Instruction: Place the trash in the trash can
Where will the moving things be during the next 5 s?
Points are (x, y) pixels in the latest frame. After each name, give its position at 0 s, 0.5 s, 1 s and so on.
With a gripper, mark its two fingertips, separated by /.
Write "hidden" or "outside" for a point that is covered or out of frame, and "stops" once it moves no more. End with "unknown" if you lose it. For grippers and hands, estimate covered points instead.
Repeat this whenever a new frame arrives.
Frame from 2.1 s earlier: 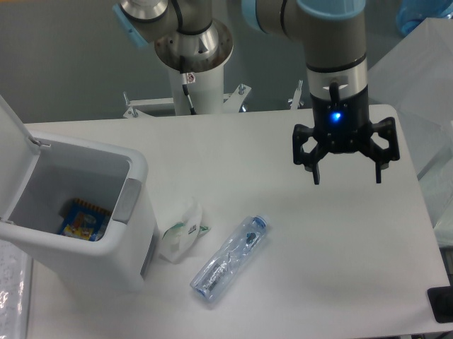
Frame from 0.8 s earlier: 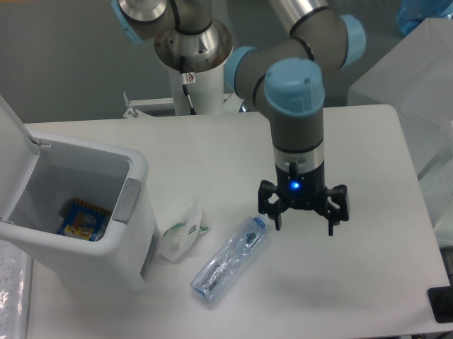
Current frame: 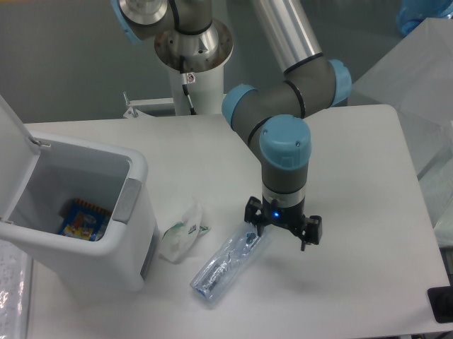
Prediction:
clear plastic bottle: (229, 260) (229, 260) (229, 260) (229, 260) (229, 260) (228, 260) (230, 262) (240, 278) (255, 299) (265, 302) (256, 287)
gripper: (305, 248)/(263, 237) (285, 236)/(252, 215) (272, 234)/(240, 214) (262, 238)/(230, 218) (258, 249)/(226, 229) (254, 248)/(230, 233) (253, 249)/(234, 237) (262, 256)/(242, 244) (279, 284)/(253, 275) (293, 282)/(261, 276) (281, 270)/(245, 265)

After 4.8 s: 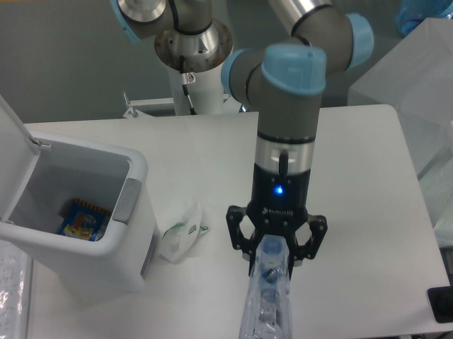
clear plastic bottle: (268, 297) (241, 274) (120, 243) (26, 217) (27, 213) (75, 221) (90, 223) stops
gripper: (288, 279)/(253, 274) (261, 255)/(223, 249) (125, 217)/(86, 206) (54, 210)/(18, 196) (62, 207)/(29, 193) (76, 193)/(24, 169) (201, 188)/(143, 175) (316, 208)/(258, 203) (345, 205)/(285, 201) (346, 212)/(289, 207) (306, 210)/(264, 198)

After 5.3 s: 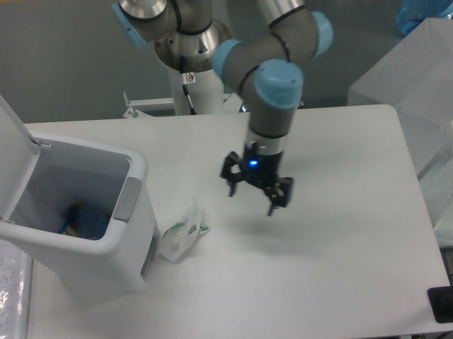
white and green plastic wrapper: (183, 233) (183, 233) (183, 233) (183, 233) (181, 233) (178, 232) (185, 236) (207, 249) (204, 232) (150, 207) (77, 194)
gripper: (269, 213)/(234, 195) (213, 212)/(182, 191) (202, 214)/(172, 193) (205, 223)/(175, 202) (200, 222)/(179, 208) (193, 219)/(190, 217) (202, 224)/(202, 224) (231, 236)/(231, 236) (235, 218)/(234, 218) (179, 176)/(178, 176) (116, 166)/(115, 165)

